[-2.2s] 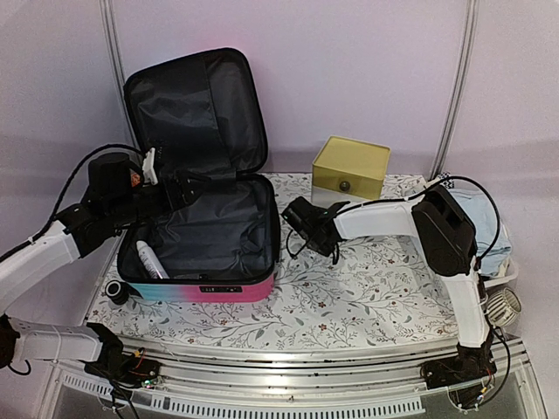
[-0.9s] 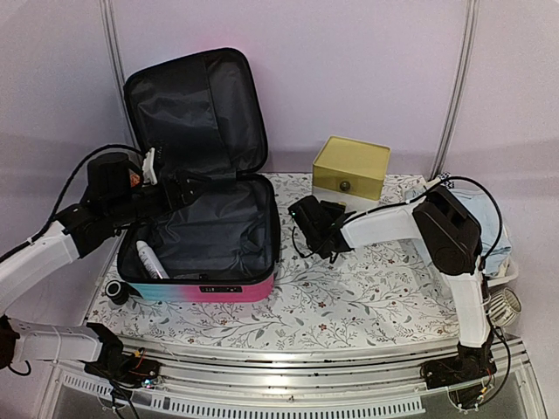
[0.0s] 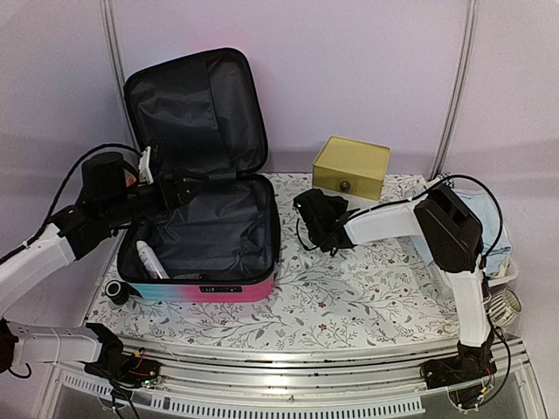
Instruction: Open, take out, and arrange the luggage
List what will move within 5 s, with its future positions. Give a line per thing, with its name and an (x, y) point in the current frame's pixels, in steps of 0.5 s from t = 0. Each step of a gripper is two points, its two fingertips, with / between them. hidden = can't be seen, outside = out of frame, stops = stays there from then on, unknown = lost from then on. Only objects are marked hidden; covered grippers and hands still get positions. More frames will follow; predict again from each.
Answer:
white spray bottle: (153, 263) (153, 263) (153, 263) (153, 263) (153, 263) (153, 263) (153, 263) (153, 263) (153, 263) (156, 260) (167, 237)
white drawer with yellow knob: (345, 201) (345, 201) (344, 203) (340, 209) (337, 215) stops
robot's left gripper: (188, 190)/(208, 179) (187, 190)/(207, 180) (186, 190)/(206, 180) (186, 190)/(206, 180) (186, 191)/(206, 180) (184, 193)/(205, 183) (157, 230)/(185, 213) (141, 262)/(168, 243) (138, 270)/(161, 253) (140, 267)/(159, 258) (157, 239)/(169, 235)
robot's right gripper: (339, 211)/(342, 197) (339, 208)/(341, 200) (335, 212)/(336, 205) (329, 219)/(331, 211) (323, 231)/(324, 223) (318, 240)/(324, 219) (282, 219)/(304, 190) (282, 232)/(305, 207) stops

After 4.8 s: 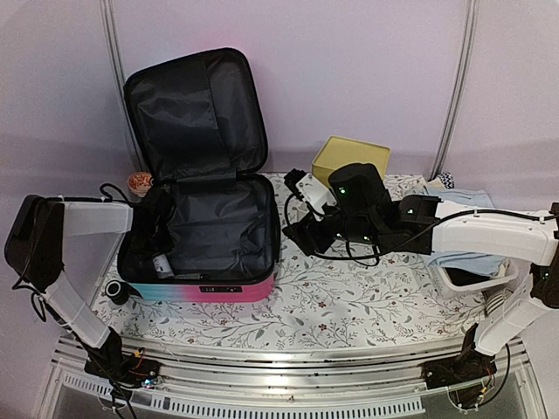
white spray bottle: (159, 257) (177, 214) (192, 191) (219, 195) (231, 198) (253, 198) (280, 197) (307, 198) (331, 199) (342, 195) (340, 198)
robot's left gripper: (151, 254)/(162, 249) (174, 209)/(185, 206) (193, 178)/(201, 176) (226, 180)/(233, 181) (241, 183)/(247, 185) (236, 181)/(249, 186) (222, 177)/(240, 180) (214, 176)/(235, 181) (215, 179)/(236, 187) (219, 183)/(241, 192) (222, 185)/(244, 194)
robot's right gripper: (285, 230)/(309, 207) (280, 229)/(303, 207) (267, 224)/(288, 204) (245, 223)/(261, 205) (230, 232)/(240, 224) (239, 237)/(247, 230) (272, 223)/(285, 213) (324, 221)/(335, 208) (348, 218)/(358, 205) (362, 212)/(371, 199) (357, 206)/(364, 193)

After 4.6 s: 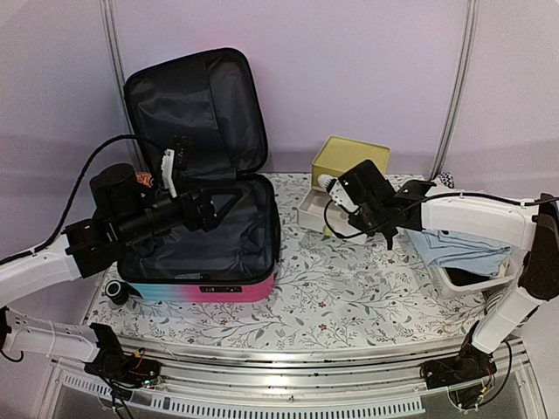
white spray bottle: (343, 195) (339, 200) (338, 207) (339, 211) hidden hidden hidden hidden hidden hidden hidden
white drawer with yellow knob: (335, 217) (335, 217) (335, 217) (335, 217) (336, 216) (339, 211) (343, 206) (345, 202) stops
robot's right gripper: (363, 211)/(371, 197) (356, 210)/(362, 197) (352, 207)/(361, 188) (348, 199)/(357, 183) (336, 223)/(337, 223) (346, 230)/(347, 228) (352, 209)/(353, 208) (353, 206)/(354, 205) (337, 190)/(338, 189) (343, 168)/(358, 161) (342, 164)/(378, 170)

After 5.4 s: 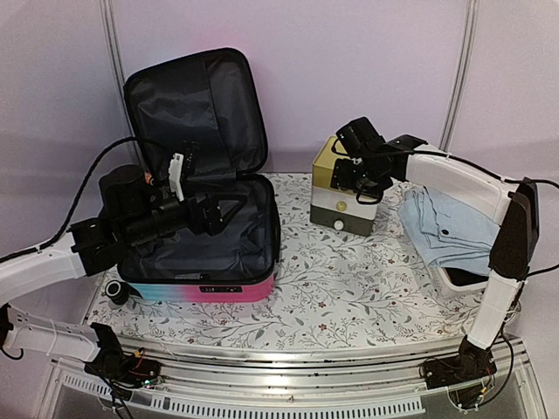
yellow drawer with dark knob: (347, 182) (347, 182) (347, 182) (347, 182) (347, 182) (344, 189) (341, 195) stops
robot's left gripper: (223, 189)/(246, 198) (221, 190)/(244, 200) (221, 196)/(245, 207) (222, 196)/(245, 207) (221, 197)/(245, 208) (221, 197)/(245, 208) (221, 197)/(245, 208) (220, 198)/(244, 209) (204, 201)/(232, 209) (201, 220)/(227, 232) (213, 235)/(234, 260)
robot's right gripper: (338, 180)/(367, 188) (340, 184)/(360, 193) (343, 180)/(361, 188) (342, 183)/(353, 188) (342, 183)/(351, 188) (333, 197)/(343, 202) (330, 208)/(341, 213) (320, 207)/(353, 223) (310, 213)/(345, 223) (295, 200)/(324, 186) (324, 194)/(352, 181)

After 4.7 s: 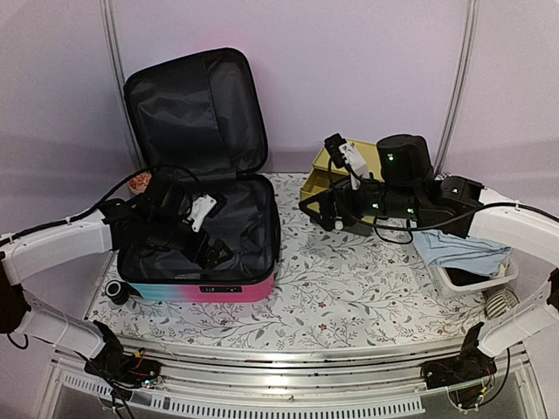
robot's left gripper: (208, 237)/(232, 256) (216, 229)/(235, 258) (207, 229)/(221, 253) (209, 257)/(221, 276) (206, 244)/(228, 259) (170, 258)/(197, 243) (143, 275)/(157, 242) (146, 263)/(168, 238) (162, 222)/(189, 209) (191, 208)/(210, 220) (195, 249)/(203, 265)
robot's right gripper: (301, 204)/(330, 187) (339, 179)/(367, 169) (349, 155)/(374, 146) (348, 163)/(372, 153) (367, 158)/(393, 148) (381, 172)/(410, 166) (384, 200)/(411, 202) (376, 203)/(402, 205) (375, 176)/(401, 176) (388, 160)/(412, 160) (386, 166)/(407, 167)

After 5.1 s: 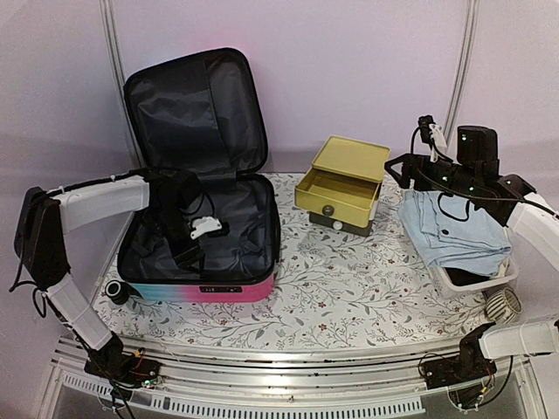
small clear bottle with dark cap: (190, 278) hidden hidden (213, 243) (264, 216) (310, 202) (324, 200) (327, 200) (329, 200) (335, 198) (353, 188)
robot's left gripper: (194, 256)/(201, 273) (192, 271)/(196, 290) (196, 283)/(198, 292) (217, 234)/(220, 244) (266, 208)/(271, 217) (322, 199)/(327, 207) (335, 192)/(340, 202) (339, 195)/(343, 205) (340, 193)/(344, 204) (321, 179)/(339, 209) (274, 154)/(302, 181)
robot's right gripper: (385, 166)/(407, 166) (388, 163)/(410, 164) (388, 163)/(409, 163) (384, 160)/(401, 160) (351, 172)/(361, 161) (342, 192)/(344, 172) (342, 187)/(345, 168) (338, 188)/(340, 174) (337, 189)/(338, 180) (338, 185)/(341, 177) (351, 173)/(358, 167)

